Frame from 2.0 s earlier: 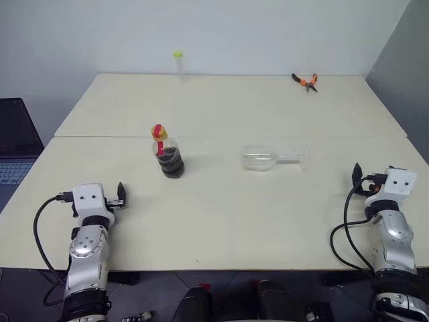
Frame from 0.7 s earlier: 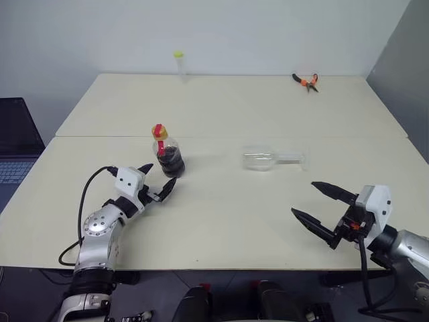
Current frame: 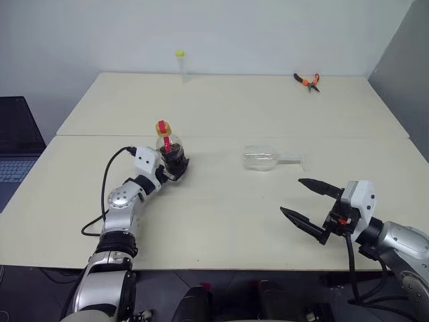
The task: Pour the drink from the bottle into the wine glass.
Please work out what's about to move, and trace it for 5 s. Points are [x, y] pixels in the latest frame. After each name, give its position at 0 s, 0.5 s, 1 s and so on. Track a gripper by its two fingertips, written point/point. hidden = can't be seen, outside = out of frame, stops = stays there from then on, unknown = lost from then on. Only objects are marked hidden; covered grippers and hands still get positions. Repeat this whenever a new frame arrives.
plastic drink bottle: [171, 150] [176, 150] [200, 163] [228, 179] [239, 185] [241, 189] [244, 195] [245, 191] [245, 186] stops
yellow bottle cap with red tape: [163, 127] [171, 130] [202, 145] [237, 163] [252, 169] [255, 174] [259, 179] [260, 176] [261, 172] stops
left gripper: [165, 147]/[189, 158] [169, 144]/[194, 154] [198, 158]/[216, 170] [231, 172]/[242, 189] [244, 177]/[253, 196] [245, 180]/[254, 199] [249, 187]/[257, 205] [250, 182]/[258, 200] [249, 177]/[257, 195] stops
right gripper: [280, 207]/[298, 180] [276, 203]/[294, 174] [262, 192]/[282, 165] [247, 181]/[268, 156] [244, 172]/[255, 160] [250, 180]/[253, 165] [256, 187]/[254, 170] [254, 188]/[263, 165] [248, 181]/[266, 160] [247, 172]/[266, 158] [251, 176]/[259, 161]

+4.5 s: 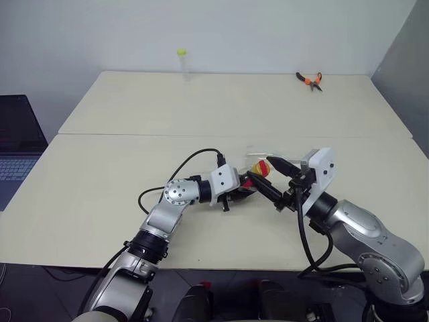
right gripper: [247, 172]/[266, 158] [251, 176]/[259, 161] [255, 179]/[253, 164] [252, 173]/[263, 154] [248, 162]/[271, 140] [259, 174]/[281, 151] [251, 171]/[274, 146] [263, 174]/[284, 152] [262, 183]/[281, 159] [257, 174]/[276, 156] [257, 164]/[271, 156]

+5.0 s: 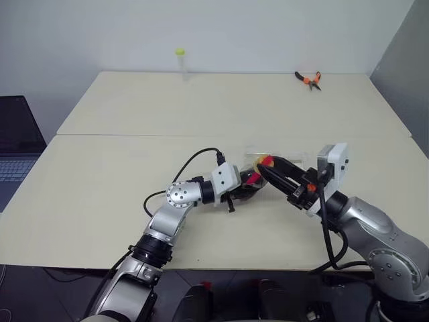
plastic drink bottle: [250, 180] [251, 181] [251, 182] [240, 173] [202, 144] [155, 136] [144, 138] [145, 142] stops
yellow bottle cap with red tape: [264, 163] [287, 178] [310, 192] [317, 202] [314, 201] hidden hidden hidden hidden [314, 201] hidden
left gripper: [251, 170]/[260, 188] [251, 170]/[262, 188] [250, 171]/[264, 188] [237, 164]/[254, 178] [194, 140]/[217, 146] [146, 133]/[167, 134] [132, 135]/[160, 135] [134, 150]/[166, 152] [144, 172]/[171, 179] [192, 167]/[209, 187] [201, 165]/[216, 188]
right gripper: [257, 164]/[271, 156] [280, 179]/[293, 172] [304, 193]/[315, 187] [305, 204]/[321, 194] [302, 203]/[322, 183] [241, 185]/[259, 162] [221, 184]/[238, 159] [234, 182]/[253, 157] [259, 177]/[280, 152] [286, 164]/[296, 140] [285, 161]/[291, 142]

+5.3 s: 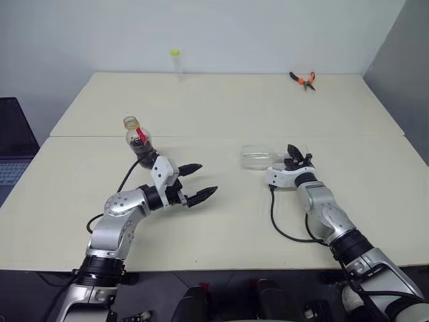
clear wine glass: [273, 157] [261, 138] [246, 134] [240, 141] [240, 145] [242, 145] stops
left gripper: [202, 165]/[218, 187] [190, 161]/[206, 182] [178, 156]/[196, 177] [175, 148]/[193, 169] [176, 143]/[195, 165] [177, 141]/[196, 164] [172, 144]/[194, 165] [148, 156]/[176, 167] [132, 156]/[164, 160] [128, 151]/[162, 153] [132, 144]/[159, 146]
right gripper: [285, 159]/[289, 145] [267, 148]/[272, 142] [244, 148]/[251, 146] [230, 156]/[241, 154] [233, 166]/[246, 160] [239, 178]/[256, 167] [246, 189]/[264, 172] [248, 195]/[265, 170] [245, 195]/[260, 167] [240, 198]/[255, 166] [240, 200]/[254, 167]

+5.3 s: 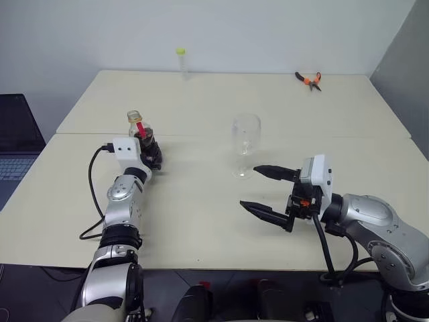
plastic drink bottle: [144, 138] [174, 113] [209, 107] [213, 105] [215, 105] [216, 101] [217, 99] [218, 96] [220, 93] [214, 91] [214, 93]
left gripper: [135, 140]/[157, 142] [164, 112]/[185, 115] [202, 101]/[216, 114] [208, 96]/[218, 111] [216, 92]/[218, 111] [217, 89]/[218, 109] [219, 87]/[218, 107] [221, 83]/[219, 104] [223, 80]/[221, 101] [214, 78]/[213, 100] [214, 79]/[213, 101]
right gripper: [239, 201]/[253, 168] [243, 188]/[261, 159] [246, 156]/[271, 133] [246, 152]/[271, 131] [246, 154]/[271, 134] stops

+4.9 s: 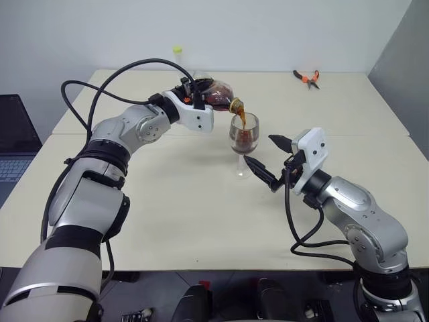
plastic drink bottle: [214, 93] [214, 93] [214, 91] [214, 90] [215, 89] [216, 86] [197, 86] [157, 129] [155, 133] [153, 136] [152, 138]
left gripper: [214, 79]/[213, 101] [214, 79]/[213, 101] [214, 78]/[214, 99] [214, 77]/[214, 98] [215, 75]/[215, 96] [216, 71]/[216, 93] [186, 84]/[203, 96] [145, 130]/[167, 133] [135, 143]/[161, 145] [125, 156]/[155, 158] [121, 172]/[155, 172]
right gripper: [243, 156]/[268, 136] [244, 154]/[269, 134] [246, 152]/[271, 132] [245, 152]/[270, 132] [245, 152]/[270, 133] [244, 153]/[269, 133] [236, 166]/[260, 143] [228, 175]/[251, 148] [241, 177]/[263, 154] [254, 179]/[276, 160] [280, 179]/[304, 168]

